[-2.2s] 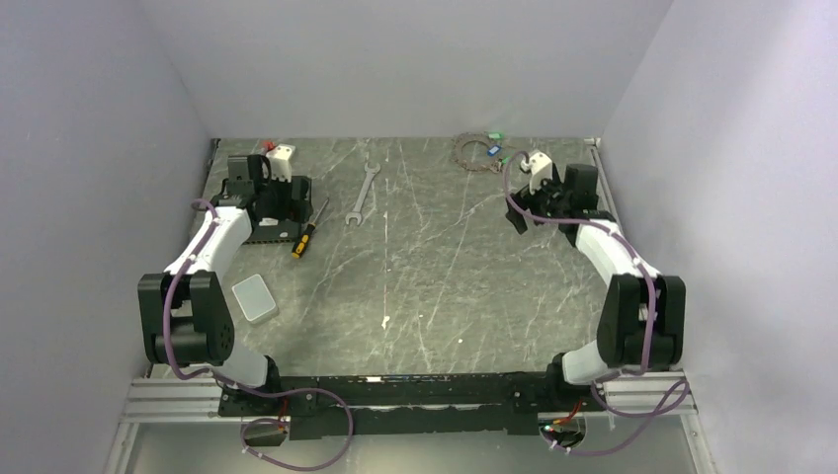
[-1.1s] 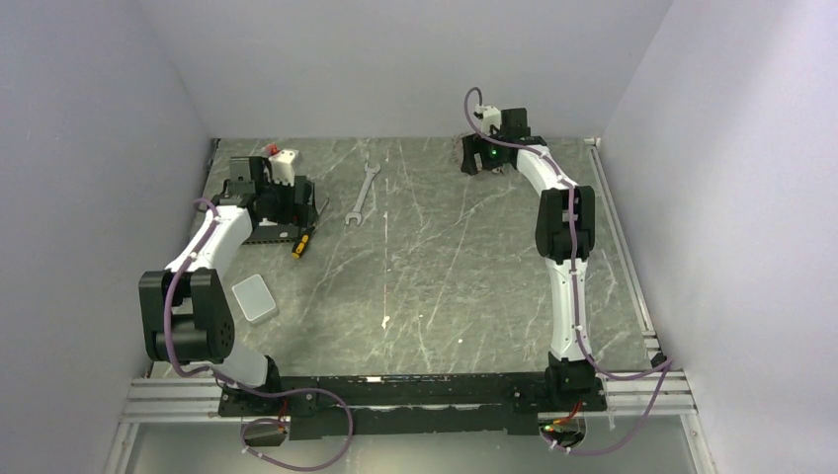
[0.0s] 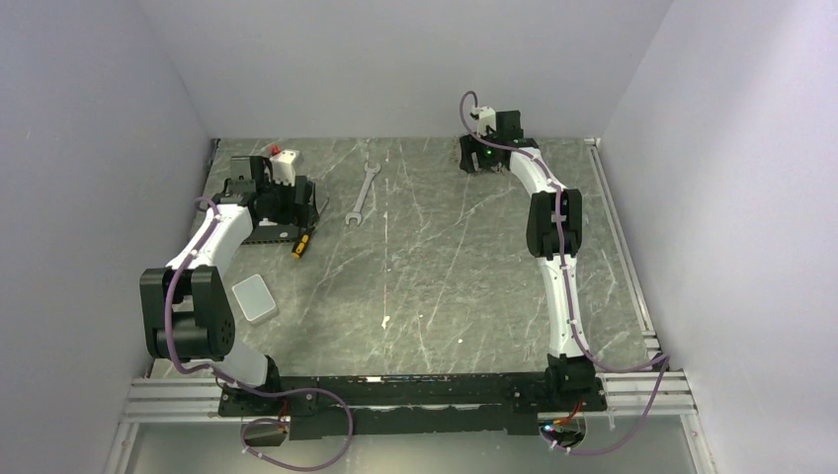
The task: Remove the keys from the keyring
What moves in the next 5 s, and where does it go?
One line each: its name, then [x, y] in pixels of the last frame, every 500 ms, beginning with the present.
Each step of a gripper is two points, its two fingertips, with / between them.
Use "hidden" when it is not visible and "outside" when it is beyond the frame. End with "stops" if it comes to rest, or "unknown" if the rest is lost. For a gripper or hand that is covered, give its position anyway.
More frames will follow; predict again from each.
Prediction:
large metal keyring with tagged keys: [478, 152] [483, 164] [481, 214] [445, 255] [439, 256] [439, 255] [437, 256] [429, 261] stops
robot's left gripper: [287, 211]/[318, 218] [287, 211]/[318, 217] [293, 212]/[323, 219] [314, 214]/[338, 219] [367, 243]/[384, 243] [380, 255]/[396, 254] [379, 253]/[396, 253] [387, 262]/[404, 261] [395, 264]/[408, 262] stops
robot's right gripper: [461, 168]/[482, 160] [463, 182]/[479, 171] [455, 232]/[465, 223] [420, 263]/[426, 255] [473, 237]/[487, 232] [460, 251]/[473, 249] [461, 253]/[464, 253] [455, 256]/[455, 256] [451, 248]/[451, 248] [451, 248]/[452, 248] [452, 230]/[473, 211]

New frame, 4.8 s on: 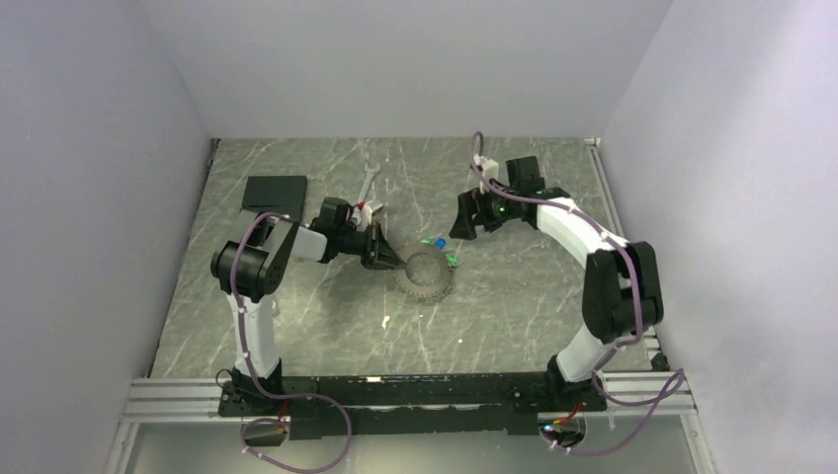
large metal keyring with tagged keys: [427, 268] [420, 261] [419, 257] [418, 252] [421, 248] [432, 229] [434, 208] [425, 209] [421, 207] stops
robot's left gripper: [405, 265]/[405, 265] [401, 253]/[401, 253] [401, 254]/[401, 254] [402, 253]/[402, 253] [399, 259]/[403, 246] [351, 217]/[355, 195] [334, 195]/[347, 194] [372, 207]/[378, 222] [391, 219]/[391, 234] [397, 220]/[397, 232] [400, 225]/[400, 233]
robot's right gripper: [450, 234]/[471, 223] [433, 269]/[445, 238] [431, 282]/[434, 259] [424, 273]/[425, 257] [423, 252]/[423, 252] [441, 217]/[441, 217] [451, 200]/[451, 200] [438, 199]/[438, 199] [435, 195]/[435, 195] stops

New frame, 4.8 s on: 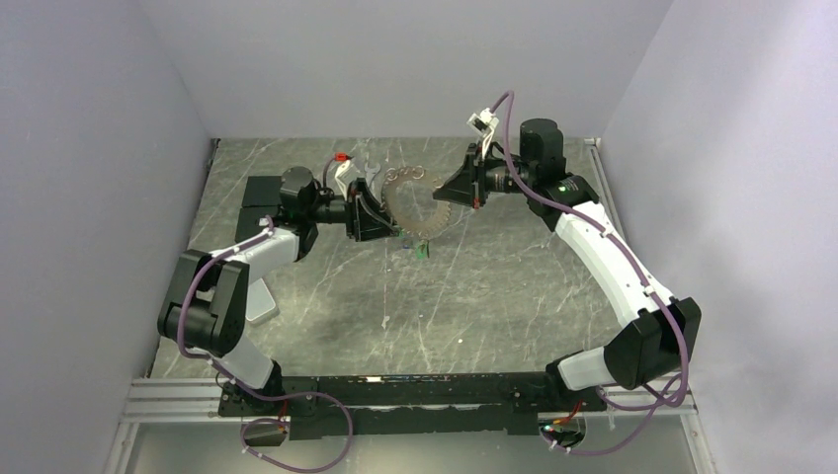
large metal keyring with tagged keys: [416, 206] [419, 202] [421, 200] [405, 223] [389, 245] [390, 265] [397, 277] [399, 280] [406, 284] [415, 288] [414, 287]
robot's left gripper: [399, 223]/[399, 232] [402, 230]/[402, 234] [401, 233]/[401, 233] [394, 223]/[394, 223] [395, 227]/[395, 227] [400, 250]/[400, 250] [394, 257]/[394, 257] [398, 257]/[398, 257] [405, 254]/[405, 254] [408, 257]/[408, 257] [409, 260]/[409, 260]
robot's right gripper: [434, 193]/[434, 193] [436, 189]/[436, 189] [442, 186]/[442, 186] [449, 216]/[449, 216] [450, 247]/[453, 242] [455, 249]/[460, 237] [448, 239]/[458, 214] [440, 259]/[444, 238] [429, 267]/[430, 249] [418, 266]/[418, 249] [413, 272]/[412, 260]

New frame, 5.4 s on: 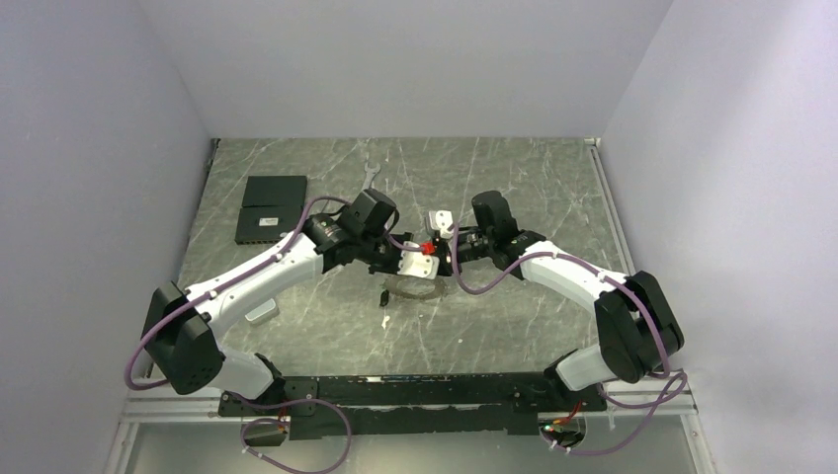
large metal keyring with tagged keys: [414, 287] [409, 298] [406, 300] [409, 300] [412, 299] [412, 298] [411, 293] [415, 280] [423, 271] [429, 274] [430, 275]
robot's left gripper: [408, 263]/[408, 263] [401, 267]/[401, 267] [398, 273]/[398, 273] [397, 276]/[397, 276] [398, 274]/[398, 274] [404, 270]/[404, 270] [406, 268]/[406, 268] [413, 258]/[413, 258] [420, 260]/[420, 260] [428, 259]/[428, 259] [431, 261]/[431, 261]
robot's right gripper: [413, 272]/[412, 267] [413, 270]/[413, 270] [412, 267]/[412, 267] [412, 267]/[412, 267] [414, 272]/[414, 272] [417, 275]/[417, 275] [418, 275]/[417, 269] [445, 243]/[451, 222] [452, 240]/[458, 222] [438, 252]/[442, 234] [434, 263]/[437, 248]

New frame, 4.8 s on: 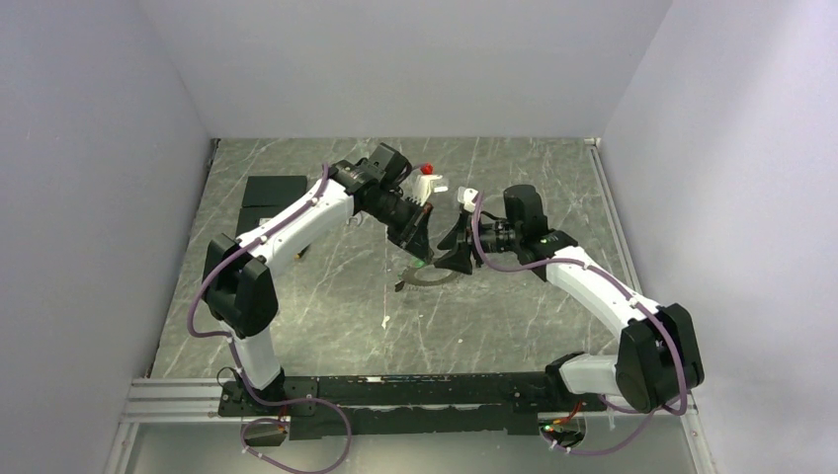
robot's right gripper: [435, 263]/[438, 247] [430, 261]/[434, 245] [435, 258]/[440, 243] [435, 261]/[437, 248] [439, 259]/[441, 250] [441, 263]/[445, 246] [446, 262]/[451, 245] [446, 251]/[453, 236] [437, 239]/[442, 227] [427, 256]/[431, 241] [416, 257]/[419, 243]

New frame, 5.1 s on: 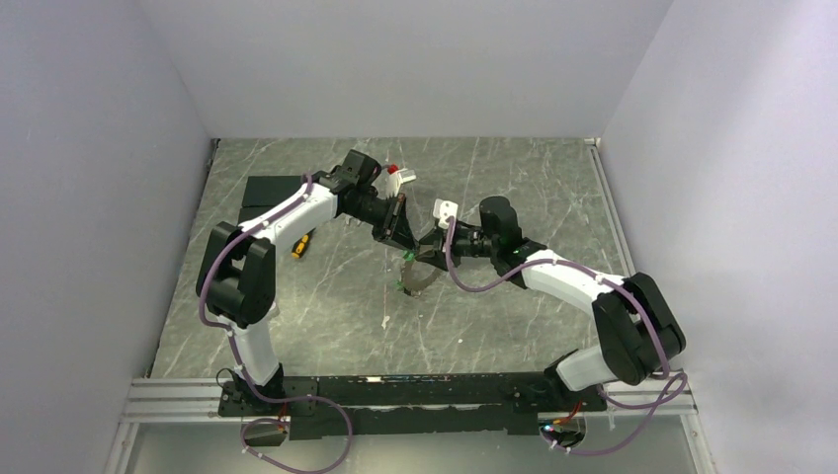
robot's left gripper: [419, 251]/[419, 251] [418, 253]/[418, 253] [408, 248]/[408, 248] [406, 249]/[406, 249] [401, 255]/[405, 254] [378, 228]/[383, 235] [403, 245]/[403, 254] [415, 257]/[414, 260] [415, 261]/[414, 262] stops
robot's right gripper: [416, 257]/[419, 242] [417, 250]/[417, 248] [417, 248]/[417, 248] [417, 247]/[417, 247] [416, 250]/[416, 250] [416, 261]/[416, 261] [419, 261]/[419, 261] [418, 262]/[418, 262] [418, 260]/[418, 260] [419, 260]/[419, 252] [419, 264]/[419, 259]

